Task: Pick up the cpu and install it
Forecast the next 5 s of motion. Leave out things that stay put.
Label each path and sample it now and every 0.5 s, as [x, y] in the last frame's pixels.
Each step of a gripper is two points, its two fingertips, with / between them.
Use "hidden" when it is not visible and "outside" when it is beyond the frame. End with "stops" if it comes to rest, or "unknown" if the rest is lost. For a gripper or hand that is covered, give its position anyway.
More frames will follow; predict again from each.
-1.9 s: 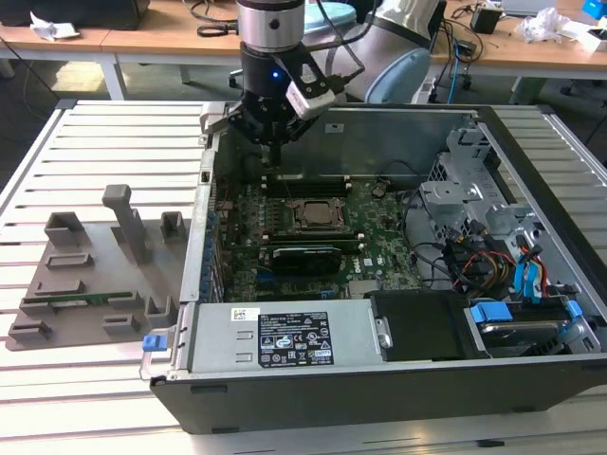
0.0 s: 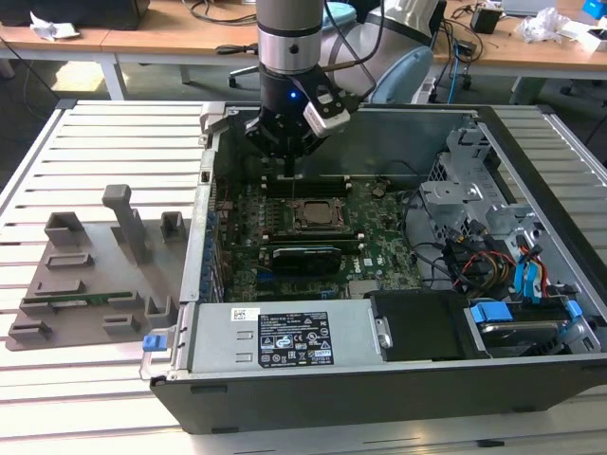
hooked metal CPU socket lever: [294, 187] [299, 188] [305, 189] [310, 190] [312, 191] stops
gripper: [290, 176]/[289, 176] [295, 176]/[295, 176] [303, 176]/[303, 176] [305, 176]/[305, 176] [305, 176]/[304, 176] [305, 182]/[304, 182] [305, 186]/[304, 186] [305, 188]/[305, 188] [308, 189]/[307, 189] [311, 190]/[311, 190] [314, 192]/[314, 192]

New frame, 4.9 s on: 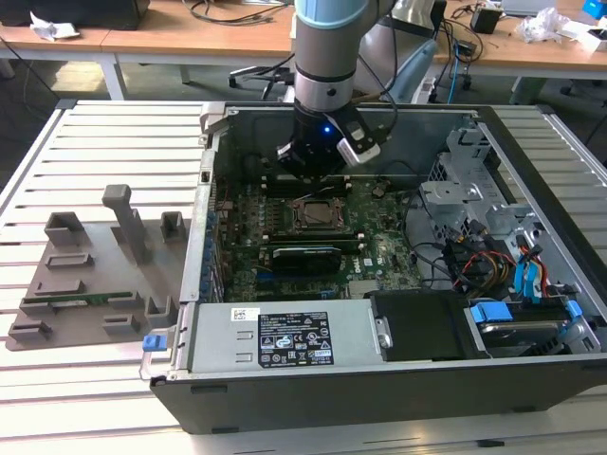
gripper: [314, 192]/[314, 192] [315, 193]/[315, 193] [320, 194]/[319, 194] [321, 195]/[321, 195] [323, 197]/[323, 197] [325, 198]/[325, 198] [326, 199]/[326, 199] [326, 196]/[325, 196] [327, 193]/[326, 193] [328, 201]/[328, 201] [329, 205]/[329, 205]

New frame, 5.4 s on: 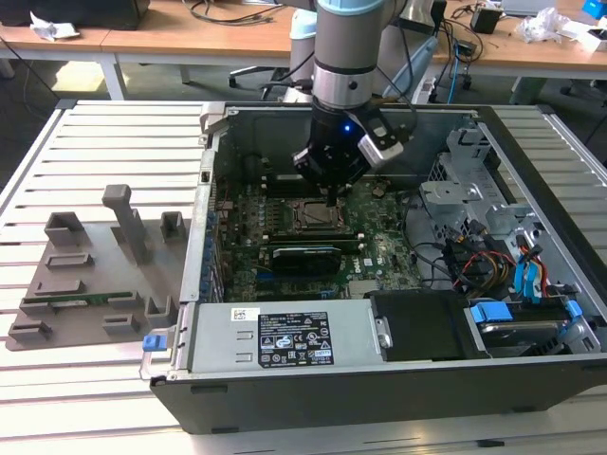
gripper: [330, 204]/[330, 204] [331, 200]/[331, 200] [331, 198]/[331, 198] [332, 194]/[331, 194] [332, 191]/[332, 191] [332, 191]/[332, 191] [332, 191]/[332, 191] [333, 193]/[333, 193] [334, 200]/[334, 200] [336, 208]/[335, 208] [336, 212]/[336, 212]

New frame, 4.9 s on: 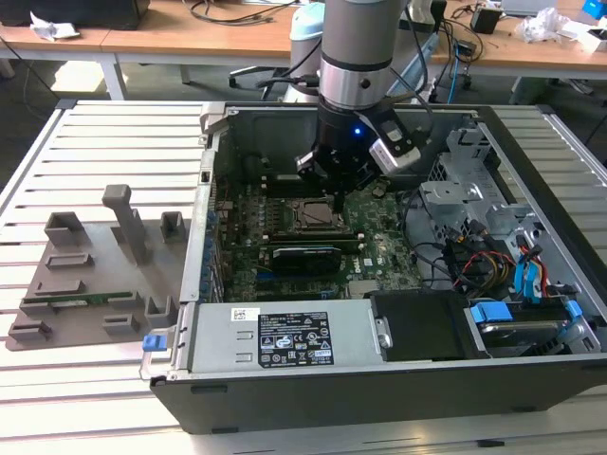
gripper: [336, 211]/[336, 211] [336, 211]/[336, 211] [335, 210]/[335, 210] [332, 220]/[331, 220] [327, 222]/[327, 222] [321, 222]/[321, 222] [313, 227]/[312, 227] [306, 229]/[306, 229] [300, 231]/[299, 231] [293, 231]/[293, 231] [290, 231]/[290, 231]

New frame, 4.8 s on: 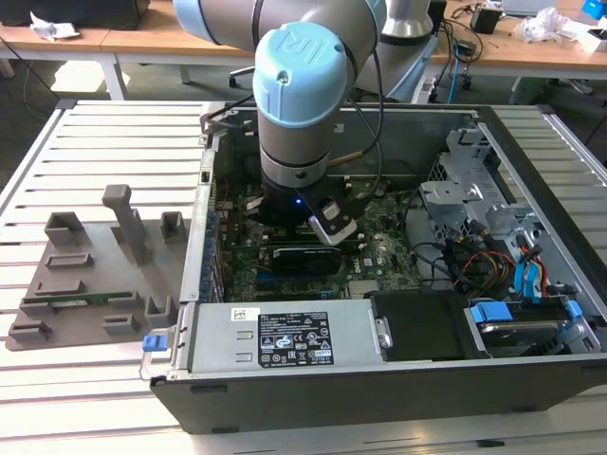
gripper: [291, 231]/[291, 231] [289, 231]/[289, 231] [289, 227]/[288, 227] [289, 228]/[288, 228] [289, 231]/[288, 231] [290, 229]/[289, 229] [295, 231]/[295, 231] [302, 228]/[301, 228] [308, 225]/[308, 225] [317, 221]/[317, 221] [321, 215]/[321, 215]

